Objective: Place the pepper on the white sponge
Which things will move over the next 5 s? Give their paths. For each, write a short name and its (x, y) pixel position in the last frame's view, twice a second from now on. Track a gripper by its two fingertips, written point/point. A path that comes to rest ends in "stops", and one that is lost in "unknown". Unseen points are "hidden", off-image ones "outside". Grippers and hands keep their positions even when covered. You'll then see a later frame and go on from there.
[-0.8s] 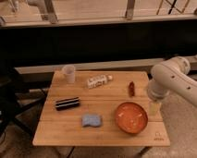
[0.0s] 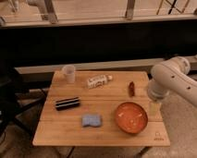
robot's right gripper: (152, 115)/(146, 93) (152, 115)/(146, 93) (152, 115)/(146, 93) (147, 110)/(140, 88) (145, 108)/(138, 87) (144, 107)/(137, 87) (144, 106)/(136, 86) (143, 105)/(134, 85) (142, 104)/(133, 85) stops

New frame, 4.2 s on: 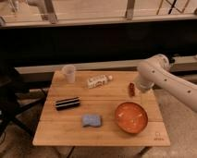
robot's right gripper: (142, 104)/(133, 85) (142, 103)/(133, 85) (142, 102)/(133, 85) (142, 102)/(132, 85) (141, 101)/(131, 85) (141, 100)/(131, 85) (140, 100)/(130, 85) (140, 99)/(130, 85) (139, 100)/(129, 86) stops

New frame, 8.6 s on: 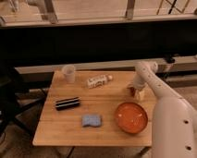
dark red pepper: (133, 89) (133, 89) (133, 89) (133, 89) (133, 89) (133, 90) (134, 90) (134, 89) (135, 88) (136, 89) (136, 92)
robot's right gripper: (139, 103)/(128, 90) (140, 103)/(129, 90) (140, 102)/(130, 89) (139, 101)/(127, 88) (138, 97)/(125, 86) (140, 95)/(126, 84) (142, 95)/(128, 86) (139, 92)/(133, 88) (137, 89)/(136, 88) (137, 90)/(136, 90) (138, 94)/(137, 93)

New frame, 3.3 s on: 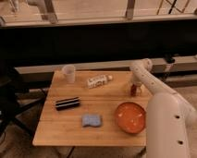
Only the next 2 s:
dark red pepper: (134, 89) (135, 89) (135, 88) (136, 91) (137, 93)
robot's right gripper: (140, 93)/(130, 87) (137, 89)/(136, 88) (137, 89)/(136, 89) (137, 92)/(136, 92) (138, 96)/(137, 95)

